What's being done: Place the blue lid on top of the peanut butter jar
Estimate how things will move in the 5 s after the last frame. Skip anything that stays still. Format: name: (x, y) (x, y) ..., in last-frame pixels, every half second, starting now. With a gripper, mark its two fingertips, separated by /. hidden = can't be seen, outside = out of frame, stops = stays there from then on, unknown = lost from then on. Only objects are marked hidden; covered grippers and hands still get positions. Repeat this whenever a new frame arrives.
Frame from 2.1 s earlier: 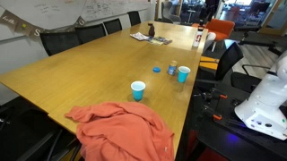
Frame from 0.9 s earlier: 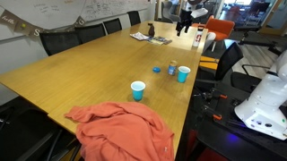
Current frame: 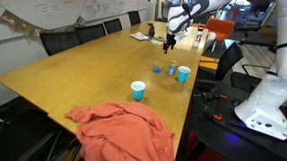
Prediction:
blue lid: (157, 70) (157, 70) (157, 70) (157, 70) (157, 70) (157, 70) (157, 70) (156, 67) (157, 62) (164, 56) (173, 57)
gripper: (171, 49)/(166, 53) (171, 49)/(165, 53) (167, 57)/(162, 60) (165, 62)/(159, 64) (163, 64)/(157, 67) (160, 65)/(155, 69) (159, 66)/(154, 70) (158, 67)/(154, 70) (158, 60)/(154, 63) (165, 54)/(161, 57) (175, 55)/(170, 58)

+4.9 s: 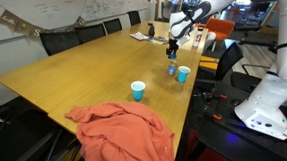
blue lid: (173, 56) (176, 58) (175, 59) (175, 61) stops
gripper: (174, 55)/(169, 58) (178, 56)/(173, 60) (177, 57)/(172, 61) stops

